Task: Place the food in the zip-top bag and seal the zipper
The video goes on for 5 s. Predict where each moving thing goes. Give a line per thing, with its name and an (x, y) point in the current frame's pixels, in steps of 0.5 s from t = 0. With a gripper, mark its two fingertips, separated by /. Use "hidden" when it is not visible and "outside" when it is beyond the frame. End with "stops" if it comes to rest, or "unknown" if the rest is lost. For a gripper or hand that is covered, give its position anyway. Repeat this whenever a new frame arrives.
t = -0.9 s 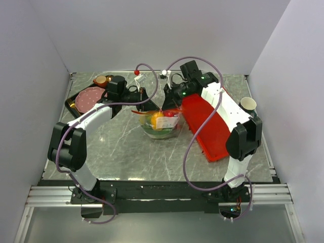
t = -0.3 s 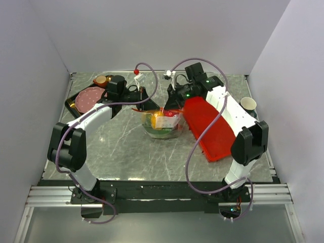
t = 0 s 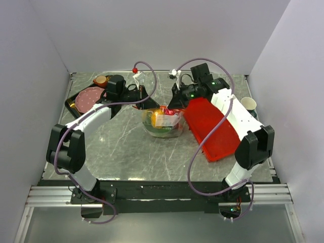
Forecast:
clear zip-top bag of toy food: (163, 122) (168, 122) (178, 124) (180, 124) (179, 126) (177, 127) (175, 128) (175, 127) (175, 126) (172, 124) (163, 118)
robot's left gripper: (158, 106)/(158, 106) (155, 104)/(155, 104) (145, 97)/(147, 98) (169, 101)/(173, 104) (182, 108)/(184, 112) (182, 113)/(182, 113) (178, 113)/(178, 113) (178, 112)/(178, 112) (178, 111)/(178, 111) (177, 111)/(177, 111) (157, 103)/(157, 103)
robot's right gripper: (169, 107)/(169, 107) (177, 108)/(177, 108) (188, 109)/(188, 109) (187, 110)/(187, 110) (187, 111)/(187, 111) (186, 111)/(186, 111) (186, 111)/(186, 111) (187, 110)/(187, 110) (191, 110)/(191, 110) (194, 110)/(194, 110) (211, 110)/(211, 110)

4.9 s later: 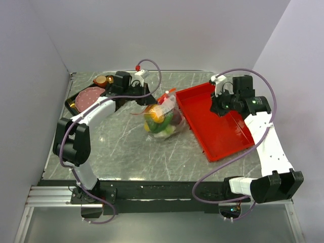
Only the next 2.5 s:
clear zip-top bag of toy food: (163, 118) (166, 119) (154, 123) (153, 139) (153, 148) (153, 148)
robot's left gripper: (158, 103)/(158, 103) (161, 105)/(161, 105) (158, 115)/(158, 115) (161, 150)/(163, 151) (160, 129)/(172, 136) (121, 99)/(136, 96)
robot's right gripper: (210, 110)/(210, 110) (202, 102)/(207, 100) (200, 100)/(205, 101) (199, 111)/(205, 112) (202, 112)/(210, 114) (209, 105)/(219, 109)

